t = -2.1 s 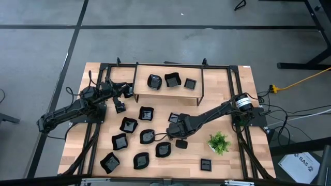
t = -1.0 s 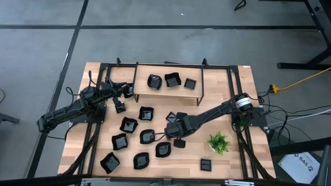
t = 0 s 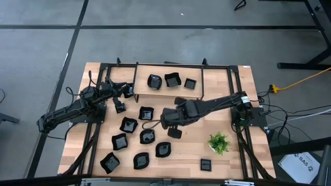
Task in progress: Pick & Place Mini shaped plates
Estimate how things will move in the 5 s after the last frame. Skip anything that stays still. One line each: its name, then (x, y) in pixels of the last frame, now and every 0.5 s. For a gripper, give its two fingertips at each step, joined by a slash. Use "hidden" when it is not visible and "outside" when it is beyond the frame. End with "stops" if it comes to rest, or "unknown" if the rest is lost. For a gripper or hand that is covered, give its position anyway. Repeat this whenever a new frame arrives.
robot's right gripper: (172, 117)/(172, 117) (176, 96)/(176, 96) (181, 88)/(181, 88) (190, 86)/(190, 86) (188, 84)/(188, 84) (188, 83)/(189, 83) (188, 84)/(189, 82) (186, 90)/(188, 86) (189, 110)/(190, 106) (192, 128)/(191, 123) (197, 141)/(197, 136)

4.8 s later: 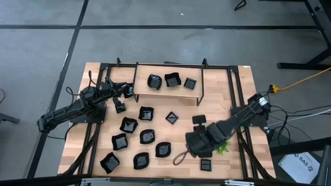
robot's right gripper: (196, 137)/(195, 132) (201, 146)/(201, 141) (199, 149)/(199, 144) (199, 154)/(199, 150) (200, 166)/(200, 161) (204, 172)/(204, 167) (206, 178)/(206, 173) (205, 175)/(205, 171) (205, 172)/(205, 167) (205, 171)/(206, 167) (204, 168)/(204, 167)

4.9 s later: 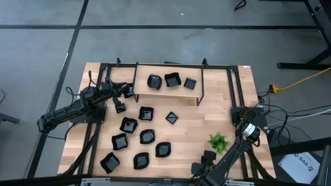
small black square plate: (206, 162) (195, 158) (179, 143) (175, 112) hidden hidden (189, 83) (190, 83) (189, 83) hidden hidden
robot's right gripper: (206, 168)/(206, 167) (195, 162)/(195, 162) (182, 147)/(182, 147) (177, 116)/(177, 116) (179, 87)/(179, 87) (185, 82)/(185, 81) (185, 75)/(185, 75) (186, 76)/(186, 76) (189, 80)/(189, 80) (188, 85)/(188, 84) (191, 88)/(191, 88)

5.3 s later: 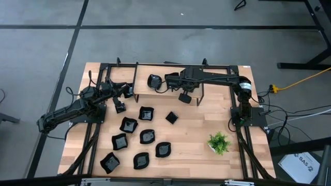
robot's right gripper: (190, 86)/(190, 85) (190, 82)/(190, 81) (191, 82)/(191, 81) (191, 82)/(191, 81) (190, 84)/(191, 82) (188, 91)/(188, 89) (185, 96)/(184, 93) (181, 95)/(180, 93) (170, 93)/(170, 90) (169, 96)/(168, 94) (173, 107)/(172, 105)

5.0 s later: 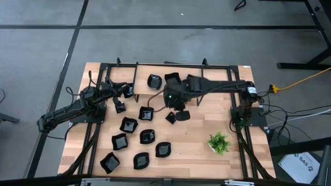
robot's right gripper: (173, 107)/(172, 105) (181, 125)/(180, 123) (177, 125)/(176, 124) (176, 124)/(173, 121) (176, 122)/(174, 119) (174, 121)/(174, 120) (174, 120)/(174, 120) (172, 119)/(172, 118) (173, 110)/(173, 110) (186, 96)/(186, 96) (191, 83)/(191, 83)

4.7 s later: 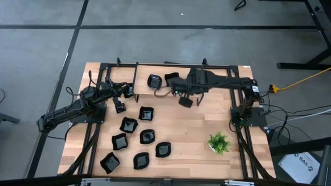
robot's right gripper: (187, 87)/(187, 87) (193, 83)/(193, 83) (192, 81)/(192, 81) (190, 80)/(190, 80) (190, 82)/(190, 81) (188, 82)/(189, 79) (184, 93)/(185, 89) (180, 120)/(179, 116) (170, 131)/(169, 129) (158, 132)/(157, 130) (157, 129)/(155, 126)

